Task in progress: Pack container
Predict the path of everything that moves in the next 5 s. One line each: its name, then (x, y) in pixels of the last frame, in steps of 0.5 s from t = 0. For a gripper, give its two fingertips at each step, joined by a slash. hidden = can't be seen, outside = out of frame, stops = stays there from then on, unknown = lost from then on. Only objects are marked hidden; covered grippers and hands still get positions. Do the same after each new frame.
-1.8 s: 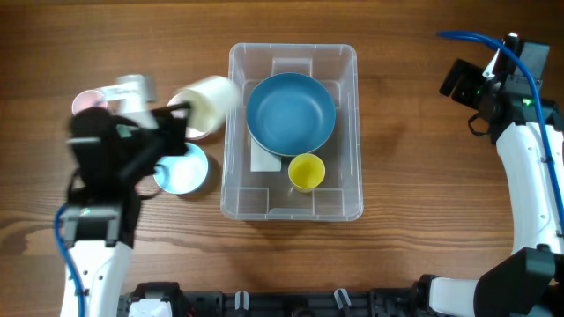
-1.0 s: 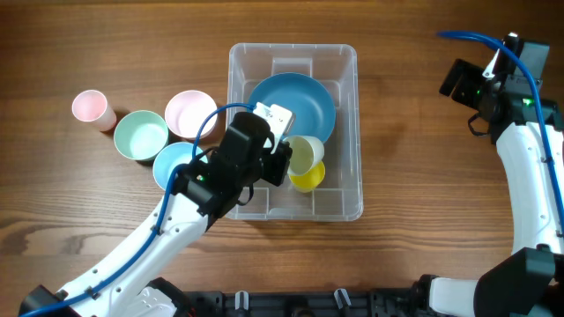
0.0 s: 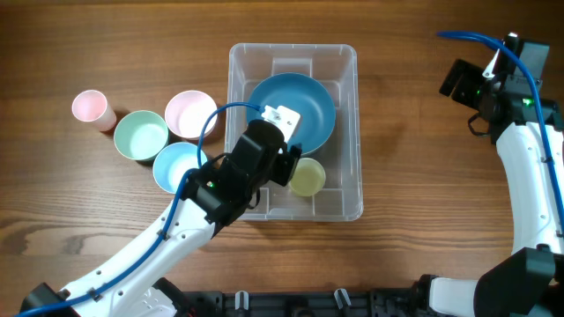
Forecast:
pink cup: (93, 109) (93, 109) (93, 109) (93, 109) (93, 109) (94, 110) (96, 111) (97, 112) (109, 91) (124, 66) (209, 92)
robot's left gripper: (273, 133)/(297, 144) (119, 114)/(149, 98) (52, 149)/(65, 122) (70, 134)/(81, 112) (73, 128)/(84, 109) (79, 134)/(91, 115) (80, 133)/(89, 117) (80, 130)/(85, 121) (79, 122)/(79, 122) (90, 81)/(90, 81) (237, 104)/(237, 104)

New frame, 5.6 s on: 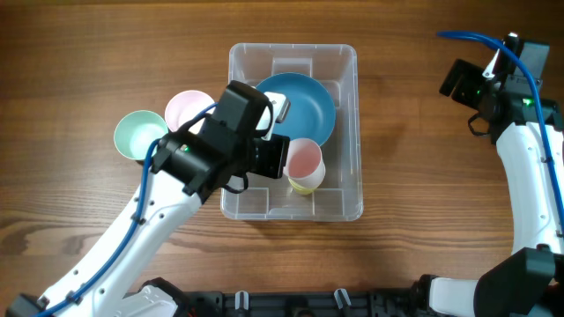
robot's left gripper: (285, 152)/(285, 152) (280, 153)/(296, 156) (270, 161)/(270, 161) (262, 167)/(262, 167) (274, 167)/(274, 167) (288, 176)/(288, 176) (290, 175)/(290, 175) (284, 170)/(284, 170) (280, 174)/(280, 174) (280, 178)/(280, 178) (287, 175)/(287, 175)

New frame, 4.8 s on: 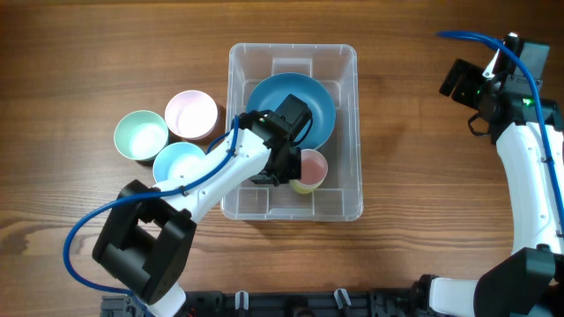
robot's left gripper: (283, 177)/(283, 177) (290, 174)/(290, 174) (270, 170)/(274, 170) (257, 122)/(267, 122) (312, 139)/(342, 154) (326, 171)/(341, 181) (321, 172)/(331, 178) (323, 173)/(323, 173) (330, 168)/(330, 168) (330, 164)/(344, 172) (332, 158)/(348, 167)

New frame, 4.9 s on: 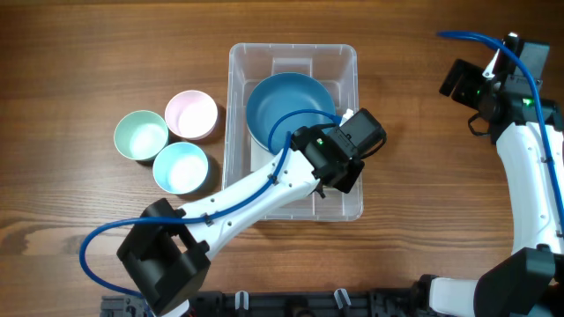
mint green bowl: (141, 136) (141, 136) (141, 136) (141, 136) (141, 136) (141, 136) (140, 135) (134, 126) (127, 118) (138, 120) (185, 143)
robot's left gripper: (330, 162)/(346, 172) (310, 115)/(331, 123) (152, 85)/(173, 77) (124, 92)/(144, 81) (94, 108)/(111, 94) (109, 148)/(124, 133) (121, 161)/(134, 146) (127, 159)/(136, 149) (113, 153)/(113, 153) (135, 127)/(135, 127) (217, 142)/(217, 142)

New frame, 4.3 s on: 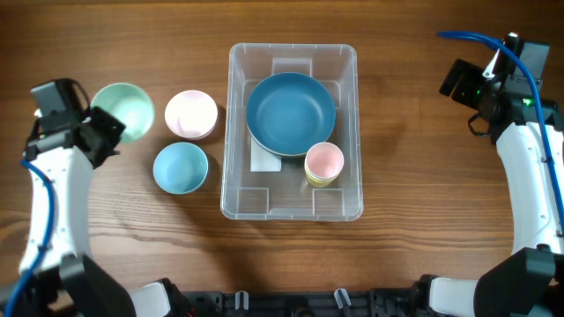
mint green bowl: (123, 113) (169, 135) (216, 158) (263, 180) (266, 182) (266, 182) (266, 182) (266, 182) (266, 182) (266, 182) hidden
light blue bowl: (181, 168) hidden hidden hidden (181, 168) (181, 168) (183, 163) (191, 156) (220, 150) (245, 147) (253, 162)
pale pink bowl: (191, 114) (191, 114) (191, 114) (191, 114) (191, 114) (191, 114) (190, 101) (189, 88) stops
robot's left gripper: (112, 135)/(112, 135) (191, 129)/(191, 129) (252, 162)/(252, 161) (240, 160)/(255, 159) (153, 142)/(171, 132) (150, 171)/(168, 158) (163, 175)/(169, 171) (168, 177)/(168, 177) (157, 144)/(157, 144) (227, 156)/(228, 156) (235, 172)/(254, 170)

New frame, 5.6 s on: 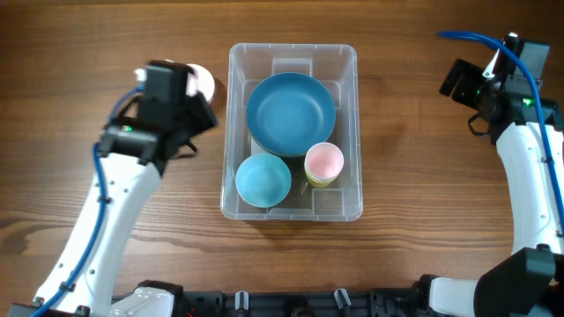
pale pink bowl: (189, 88) (189, 88) (189, 89) (178, 87) (204, 115) (256, 156) (264, 179) stops
robot's left gripper: (181, 116)/(204, 106) (155, 105)/(174, 87) (172, 113)/(186, 98) (171, 110)/(171, 110) (172, 126)/(172, 126) (235, 166)/(235, 166) (217, 164)/(253, 157) (139, 128)/(170, 106) (92, 140)/(127, 103) stops
robot's right gripper: (452, 75)/(495, 93) (451, 75)/(495, 93) (451, 75)/(495, 93) (451, 75)/(495, 93) (451, 75)/(495, 93) (451, 75)/(495, 93) (451, 75)/(495, 93) (452, 75)/(495, 93) (451, 75)/(495, 93) (451, 75)/(495, 93) (469, 58)/(528, 73)

